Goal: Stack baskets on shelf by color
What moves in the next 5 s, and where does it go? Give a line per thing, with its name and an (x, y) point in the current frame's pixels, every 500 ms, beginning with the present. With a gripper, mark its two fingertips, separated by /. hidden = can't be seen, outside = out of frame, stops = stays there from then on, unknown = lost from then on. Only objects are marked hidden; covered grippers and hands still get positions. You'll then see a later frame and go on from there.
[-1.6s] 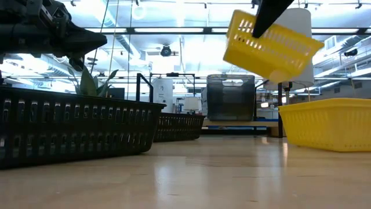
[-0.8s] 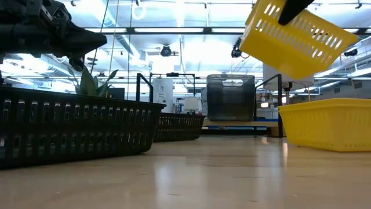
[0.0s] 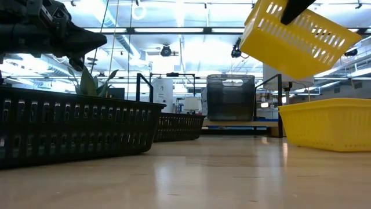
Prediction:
yellow plastic basket: (298, 38) (314, 40) (328, 47) (331, 74) (336, 96) (336, 110) (336, 116) stops
robot's right gripper: (285, 26)/(284, 26) (306, 21)/(306, 22) (317, 32)/(316, 33) (337, 62)/(336, 62) outside (359, 71)/(344, 75) (314, 47)/(304, 53) (294, 46)/(288, 52) (292, 45)/(288, 52) (293, 44)/(288, 51) (285, 44)/(282, 51)

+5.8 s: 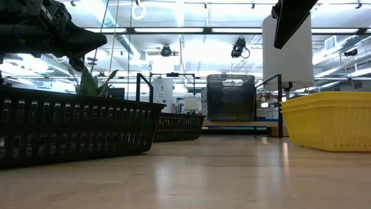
robot's right gripper: (279, 45)/(277, 50) (258, 38)/(258, 43) (214, 6)/(215, 13) outside/(205, 8) outside/(195, 7) outside/(181, 1) outside outside outside outside/(196, 9) (198, 31)/(203, 39)

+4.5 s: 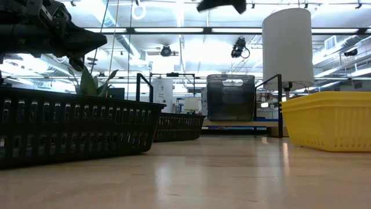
robot's right gripper: outside/(196, 9) (198, 31)/(203, 39) (197, 19)/(202, 28) (193, 17)/(198, 25) (193, 16)/(198, 25) (193, 16)/(198, 25) (194, 13)/(198, 23) outside/(199, 10) (146, 5)/(152, 20) (78, 42)/(90, 53) (72, 106)/(81, 101)

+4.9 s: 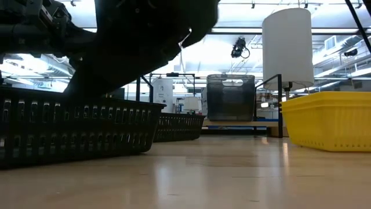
black plastic basket: (68, 127) (70, 127) (103, 120) (141, 65) (153, 71) (164, 77) (173, 82) (171, 80) (171, 80) (167, 81) (172, 100)
robot's right gripper: (67, 106)/(77, 102) (89, 119)/(92, 114) (120, 112)/(120, 112) (150, 53)/(150, 53) (177, 44)/(176, 44) (181, 66)/(181, 66) (182, 74)/(182, 74) (184, 74)/(183, 74) (185, 74)/(184, 73) (179, 74)/(179, 74) (184, 94)/(183, 93)

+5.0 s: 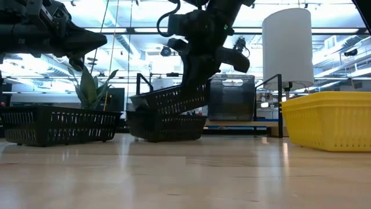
black plastic basket: (172, 100) (172, 108) (173, 117) (173, 122) stops
black plastic basket: (58, 125) (58, 125) (58, 125) (58, 125) (58, 125) (58, 125) (58, 125) (58, 125) (57, 120) (48, 92) (66, 52)
robot's left gripper: (107, 41)/(106, 39) (107, 42)/(106, 39) (107, 41)/(106, 40) (107, 41)/(106, 39) (107, 30)/(106, 28) (74, 46)/(72, 43) (43, 77)/(35, 72) (41, 95)/(15, 95) (22, 131)/(4, 136) outside (20, 58)/(20, 58)
robot's right gripper: (184, 94)/(183, 93) (186, 94)/(182, 92) (164, 55)/(162, 54) (171, 17)/(172, 19) outside outside outside/(209, 0) stops

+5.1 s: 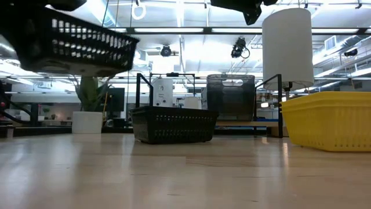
black plastic basket: (173, 122) (173, 122) (173, 122) (171, 122) (165, 121) (160, 119) (167, 123) (167, 123) (166, 115) (164, 107) (163, 99)
black plastic basket: (173, 127) (173, 127) (173, 127) (171, 127) (165, 125) (160, 124) (167, 128) (167, 128) (166, 119) (165, 110) (163, 101)
black plastic basket: (71, 44) (128, 43) (166, 61) (175, 95) (168, 109) (163, 109) (167, 118) (167, 118) (165, 111) (164, 103) (162, 96)
robot's left gripper: (32, 58)/(32, 58) (97, 60)/(97, 60) (144, 72)/(144, 72) (142, 105)/(142, 105) (142, 107)/(131, 110) (148, 101)/(129, 106) (134, 94)/(119, 96) (138, 111)/(126, 115) (128, 114)/(127, 115) (147, 82)/(146, 82) (153, 92)/(153, 92)
robot's right gripper: outside/(209, 2) outside/(209, 3) outside outside outside stops

